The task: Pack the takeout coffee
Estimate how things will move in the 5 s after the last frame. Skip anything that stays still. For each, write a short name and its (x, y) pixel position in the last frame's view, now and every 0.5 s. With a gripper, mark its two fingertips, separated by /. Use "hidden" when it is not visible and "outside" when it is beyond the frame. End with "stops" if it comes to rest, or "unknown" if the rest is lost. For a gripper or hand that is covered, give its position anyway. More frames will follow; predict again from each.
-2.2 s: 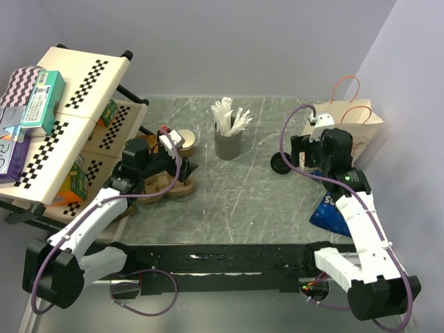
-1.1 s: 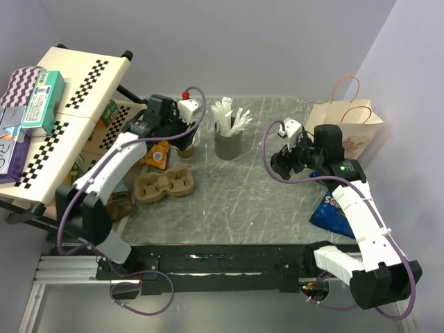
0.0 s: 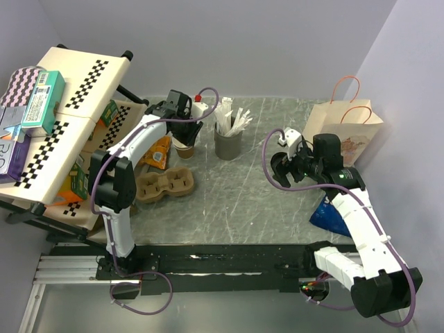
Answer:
robot's left gripper: (190, 141)/(194, 145) (191, 144)/(194, 147) (191, 143)/(194, 145) (190, 140)/(194, 143) (191, 142)/(193, 143) (191, 142)/(193, 144) (191, 143)/(193, 145) (191, 144)/(191, 144) (187, 136)/(187, 136) (190, 136)/(190, 136) (190, 131)/(190, 131)

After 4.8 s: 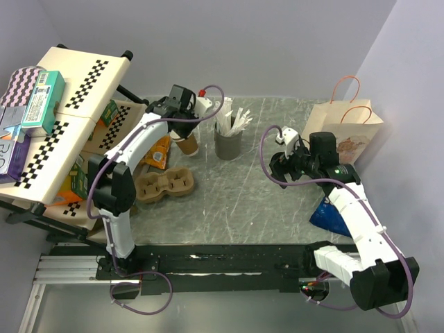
brown paper cup: (185, 142) (182, 138) (180, 140) (178, 141) (183, 139) (186, 151) (201, 164) (212, 170) (216, 167) (206, 190) (210, 208)
brown paper cup: (187, 145) (182, 140) (181, 142) (179, 143) (184, 141) (188, 154) (204, 168) (218, 177) (225, 180) stops
robot's left gripper: (189, 134)/(189, 134) (190, 137)/(190, 137) (187, 140)/(187, 140) (185, 136)/(185, 136) (190, 134)/(190, 134) (191, 135)/(191, 135) (205, 159)/(205, 159) (220, 169)/(220, 169) (223, 158)/(223, 158) (197, 195)/(197, 195) (207, 213)/(207, 213)
robot's right gripper: (271, 176)/(287, 158) (269, 175)/(285, 158) (269, 174)/(284, 157) (269, 174)/(284, 157) (269, 174)/(284, 157) (265, 168)/(283, 155) (244, 160)/(262, 157) (228, 171)/(244, 173) (234, 173)/(250, 171) (258, 160)/(277, 156) (266, 163)/(286, 159)

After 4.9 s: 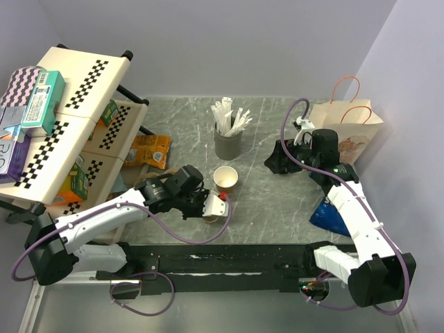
brown paper cup: (225, 180) (225, 180) (225, 180) (225, 180) (226, 180) (226, 180) (217, 173) (199, 154) (190, 140) (188, 137) (187, 137)
robot's left gripper: (206, 213)/(206, 213) (208, 211)/(208, 218) (217, 151)/(222, 158) (216, 162)/(221, 166) (217, 167)/(222, 170) (217, 171)/(219, 173) (216, 171)/(216, 171) (192, 151)/(192, 151) (179, 129)/(179, 129) (178, 130)/(179, 130) (176, 126)/(185, 129)
robot's right gripper: (266, 162)/(286, 159) (268, 165)/(289, 162) (273, 155)/(294, 152) (279, 154)/(300, 152) (280, 156)/(302, 155) stops

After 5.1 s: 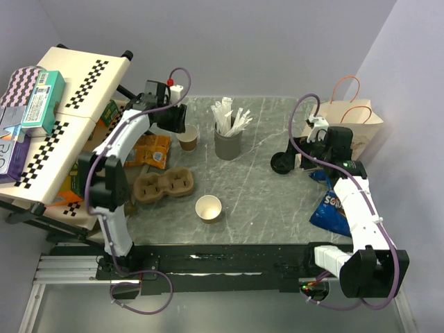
black cup lid: (281, 163) (281, 163) (281, 163) (281, 163) (280, 164) (280, 166) (280, 162) (269, 170) (262, 174) (260, 175) (257, 175)
robot's left gripper: (176, 128)/(186, 131) (178, 142)/(189, 149) (183, 147)/(192, 155) (182, 149)/(192, 157) (182, 148)/(192, 156) (183, 149)/(192, 156) (183, 149)/(192, 157) (209, 155)/(212, 177) (246, 165)/(239, 184) (257, 167)/(249, 182) (258, 175)/(252, 182)
robot's right gripper: (282, 159)/(302, 156) (281, 175)/(291, 162) (281, 164)/(287, 155) (287, 160)/(295, 155) (287, 165)/(294, 162) (289, 164)/(291, 163) (289, 160)/(289, 160) (279, 166)/(279, 166) (269, 172)/(269, 172) (266, 173)/(266, 173) (264, 174)/(264, 174)

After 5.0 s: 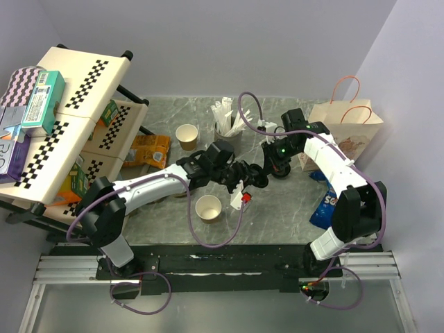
brown paper cup: (208, 209) (208, 209) (208, 209) (208, 209) (208, 209) (208, 209) (208, 209) (210, 208) (223, 199) (240, 191) (240, 191)
black cup lid: (257, 176) (256, 174) (228, 149) (207, 182) (203, 195) stops
robot's left gripper: (258, 175)/(252, 183) (256, 175)/(253, 180) (226, 148)/(227, 154) (204, 181)/(206, 184) (200, 190)/(204, 193) (193, 178)/(198, 186) (175, 181)/(183, 189) (167, 176)/(177, 184) (178, 179)/(186, 192) (201, 194)/(203, 210) (206, 199)/(208, 210)
robot's right gripper: (264, 174)/(264, 174) (260, 175)/(265, 172) (256, 156)/(270, 145) (238, 170)/(249, 156) (230, 178)/(240, 163) (230, 187)/(234, 169) (214, 202)/(220, 189) (214, 198)/(217, 195) (234, 185)/(234, 185) (242, 186)/(252, 176) (244, 173)/(256, 160)

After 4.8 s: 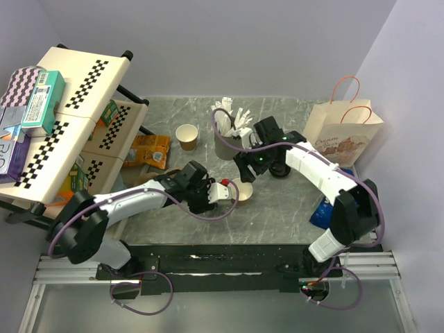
black cup lid: (202, 195) hidden hidden (209, 177) (216, 184) (217, 185) (218, 185) (224, 188) (237, 184) stops
robot's left gripper: (206, 196)/(207, 211) (207, 199)/(208, 204) (207, 202)/(207, 202) (215, 181)/(215, 181) (216, 192)/(216, 192) (217, 191)/(217, 191) (217, 188)/(216, 190) (218, 171)/(218, 180) (218, 169)/(222, 180) (228, 170)/(234, 180) (229, 173)/(235, 182)
robot's right gripper: (242, 181)/(254, 170) (244, 165)/(257, 152) (246, 164)/(258, 149) (250, 184)/(254, 160) (238, 199)/(232, 175) (222, 199)/(215, 178) (218, 190)/(216, 184) (226, 194)/(224, 188) (238, 188)/(239, 184) (238, 183)/(239, 182) (237, 181)/(239, 181)

